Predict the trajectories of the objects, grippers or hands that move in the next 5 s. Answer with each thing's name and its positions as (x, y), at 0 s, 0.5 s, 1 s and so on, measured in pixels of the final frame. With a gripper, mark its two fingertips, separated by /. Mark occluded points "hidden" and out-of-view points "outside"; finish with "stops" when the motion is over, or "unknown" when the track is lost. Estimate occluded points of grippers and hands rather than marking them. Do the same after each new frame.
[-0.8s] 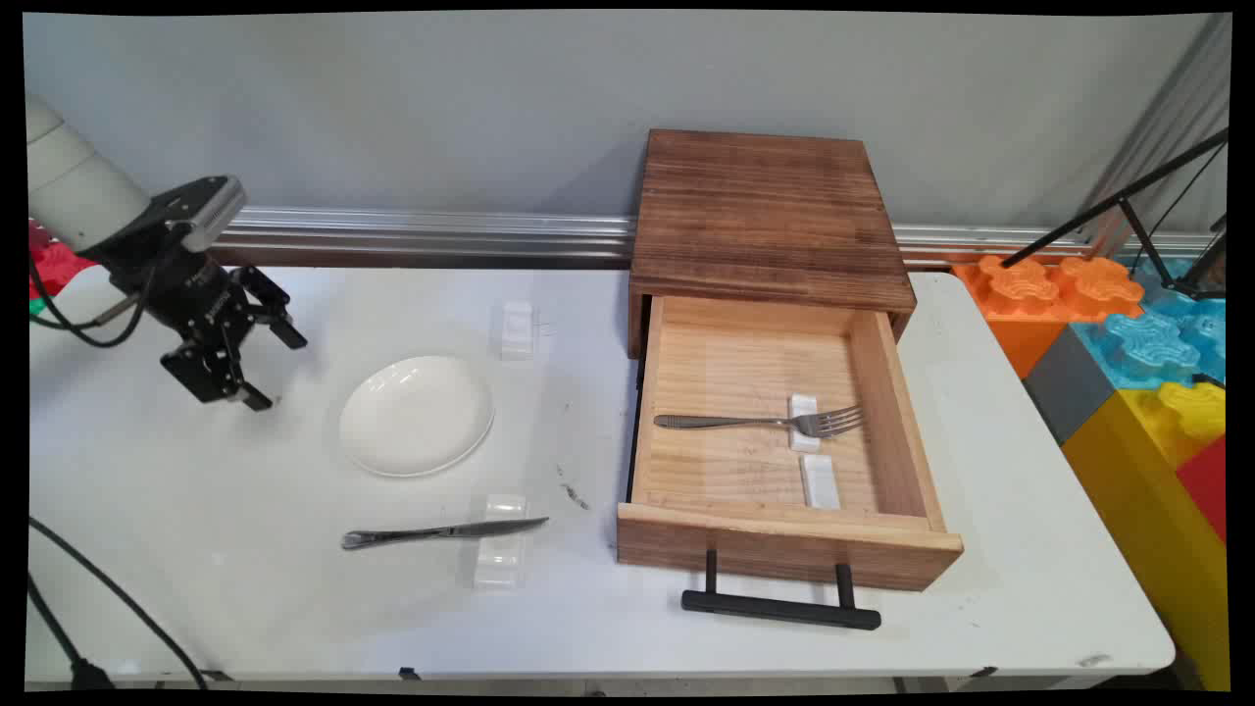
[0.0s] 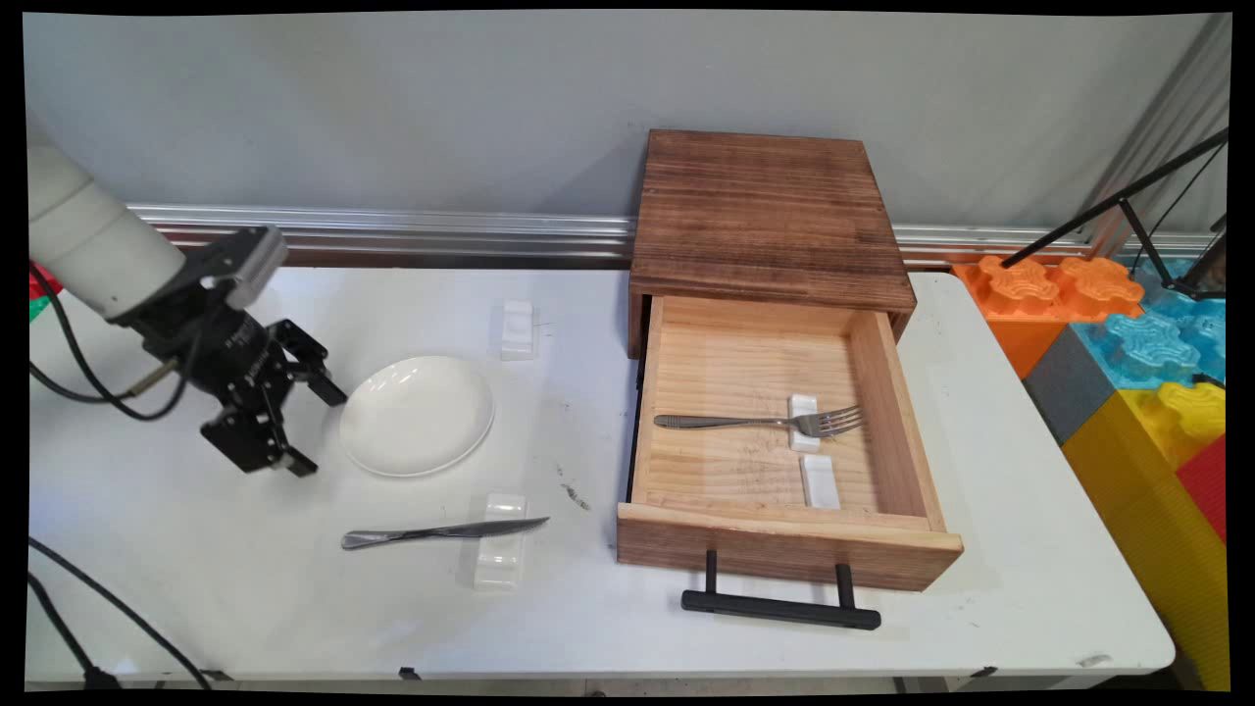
silver table knife: (445, 531) (445, 531) (445, 531) (445, 531) (445, 531) (445, 531) (446, 529) (446, 517) (441, 486) (446, 452) (497, 415)
black robot gripper: (310, 471)/(343, 400) (344, 505)/(374, 432) (380, 539)/(408, 463) (411, 553)/(432, 475) (427, 561)/(447, 482) (436, 560)/(453, 491) (444, 550)/(456, 503) (448, 525)/(452, 512) (443, 495)/(447, 481) (447, 462)/(451, 448) (496, 425)/(500, 409)

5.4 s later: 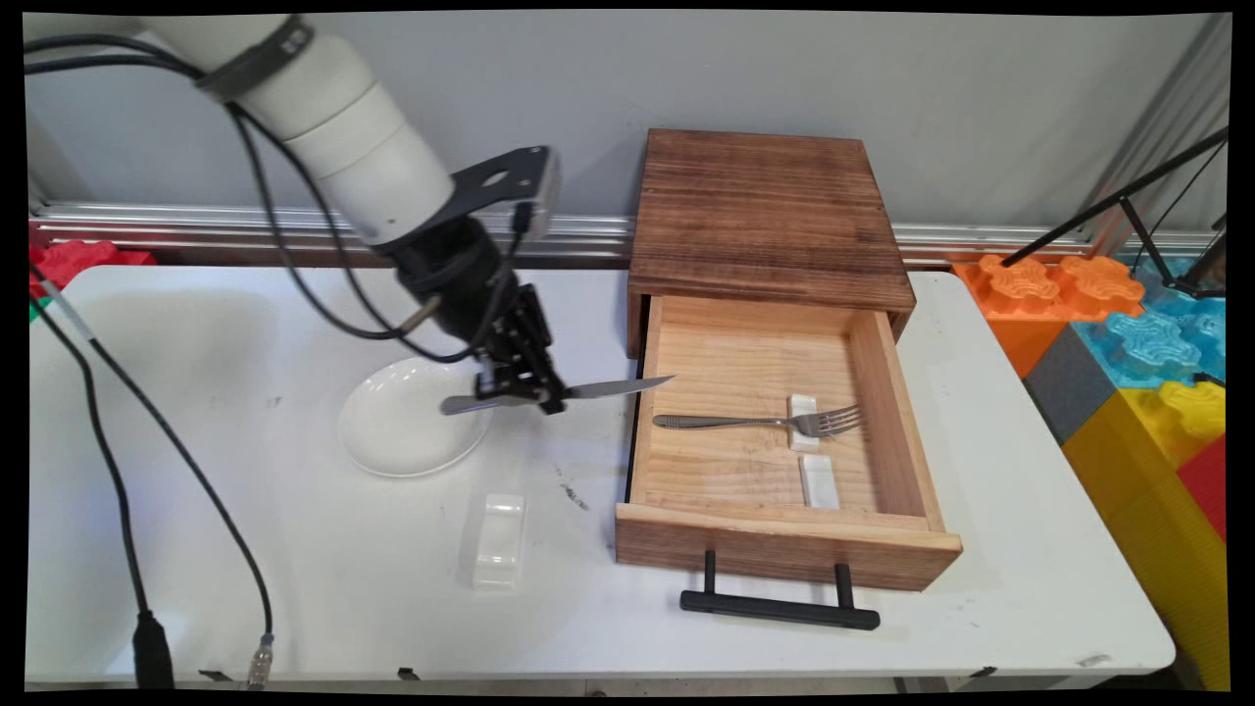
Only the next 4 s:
silver table knife: (557, 394) (632, 389) (706, 390) (739, 410) (767, 433) (792, 456) (785, 464) (779, 473) (775, 479)
black robot gripper: (555, 406)/(559, 390) (629, 402)/(633, 386) (702, 402)/(704, 386) (735, 421)/(737, 406) (763, 444)/(763, 428) (788, 465)/(788, 450) (783, 475)/(783, 458) (778, 485)/(778, 467) (775, 490)/(775, 473)

